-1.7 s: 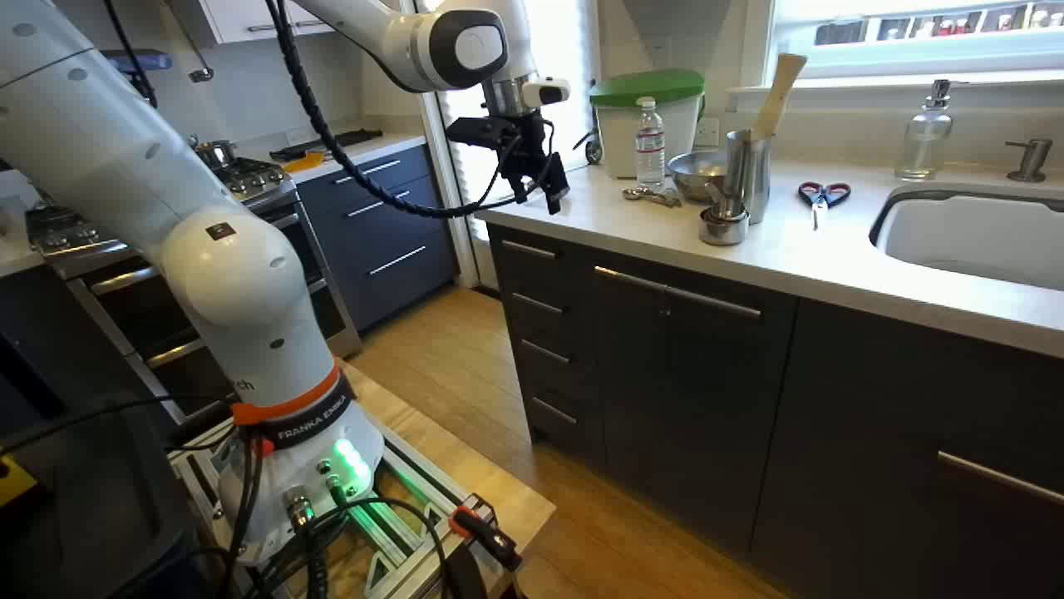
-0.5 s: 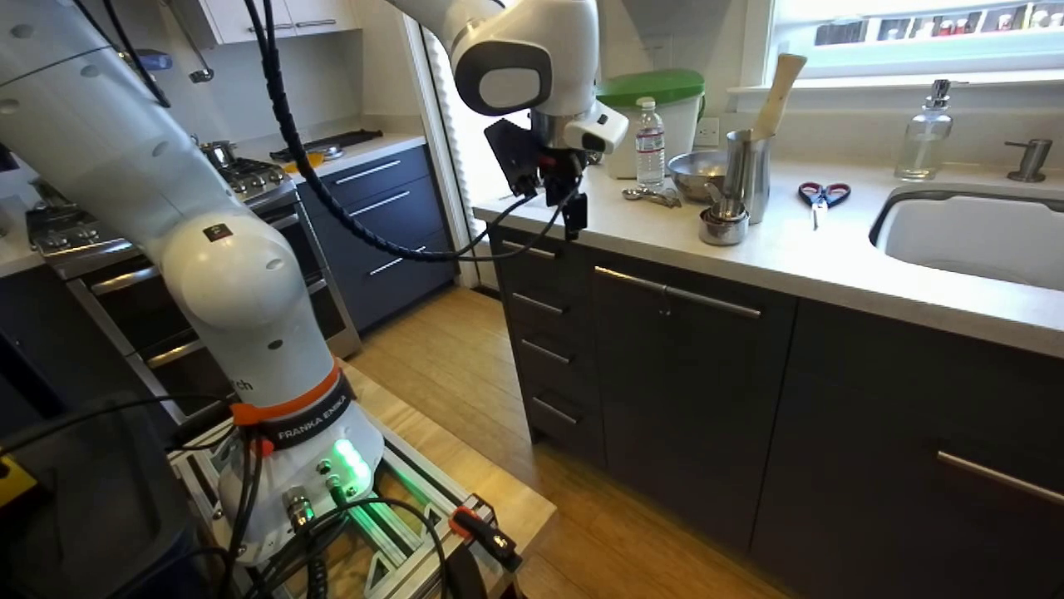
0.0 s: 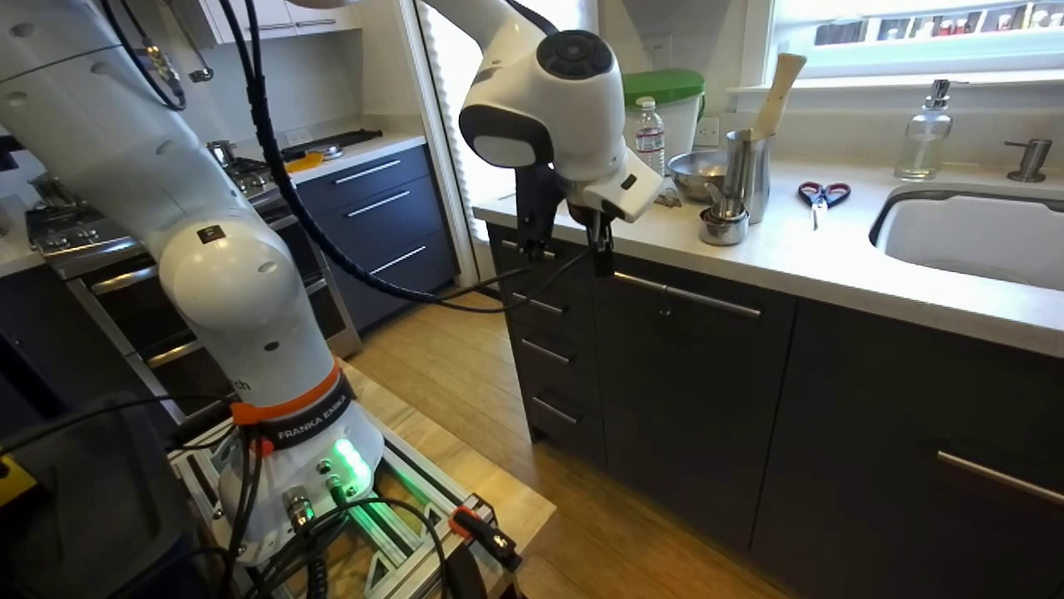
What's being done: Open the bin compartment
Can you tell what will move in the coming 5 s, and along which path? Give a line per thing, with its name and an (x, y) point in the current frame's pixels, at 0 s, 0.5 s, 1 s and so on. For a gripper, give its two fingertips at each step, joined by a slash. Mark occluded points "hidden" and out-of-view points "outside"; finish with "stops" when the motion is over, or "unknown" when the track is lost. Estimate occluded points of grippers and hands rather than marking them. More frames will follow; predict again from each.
gripper: (603, 273)/(596, 229) (615, 316)/(618, 269) (619, 314)/(622, 267) (657, 308)/(667, 260) (684, 330)/(698, 283) (699, 341)/(714, 295) (705, 347)/(723, 302) (706, 344)/(725, 299) (709, 338)/(723, 300) (721, 313)/(725, 302) (721, 312)/(724, 303)

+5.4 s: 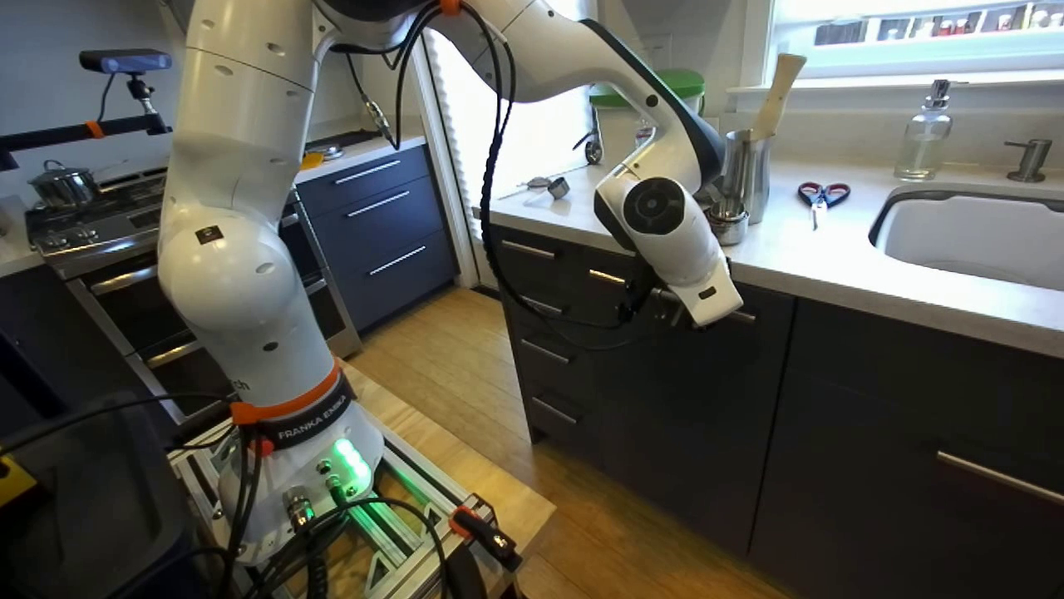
dark gray pull-out bin drawer: (685, 401) (671, 417) (652, 437) (645, 443) stops
gripper: (716, 317)/(719, 308) (698, 340)/(702, 331) (663, 384)/(668, 374) (652, 423)/(666, 384) (674, 421)/(689, 368) (702, 379)/(710, 325) (719, 317)/(705, 272) (706, 283)/(680, 249) (691, 295)/(654, 273) (687, 324)/(641, 313) (688, 331)/(638, 325)

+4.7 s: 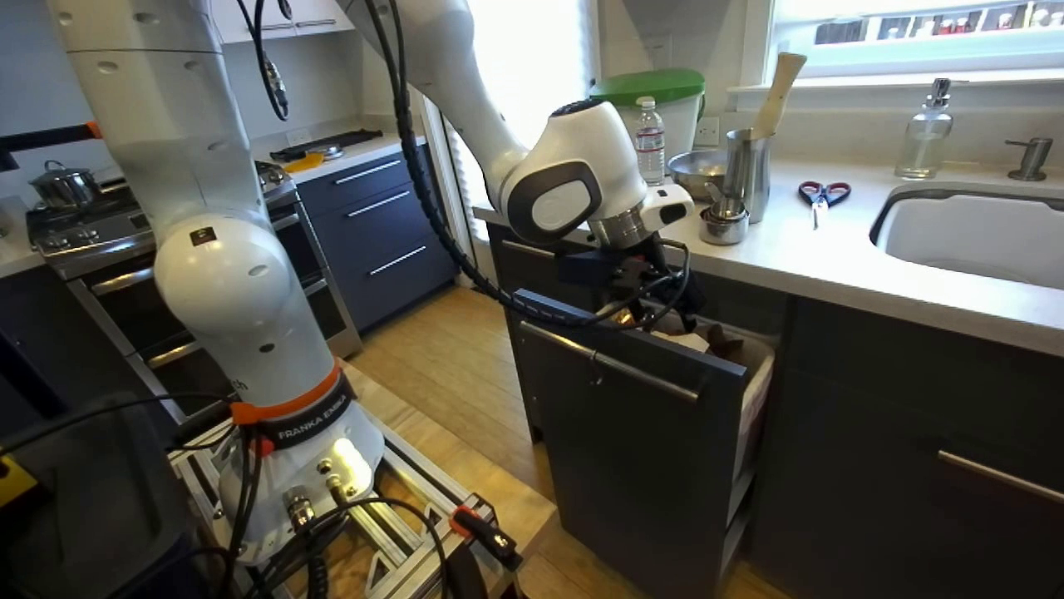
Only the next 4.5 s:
dark gray pull-out bin drawer: (645, 443) (645, 443) (640, 446) (634, 449) (629, 452) (626, 455) (623, 458) (619, 461) stops
gripper: (688, 327)/(640, 319) (684, 335)/(633, 328) (671, 344)/(622, 333) (651, 374)/(602, 354) (641, 388)/(593, 364) (632, 399)/(585, 372) (622, 416)/(576, 385) (611, 435)/(567, 399) (607, 442)/(563, 405) (656, 369)/(609, 343)

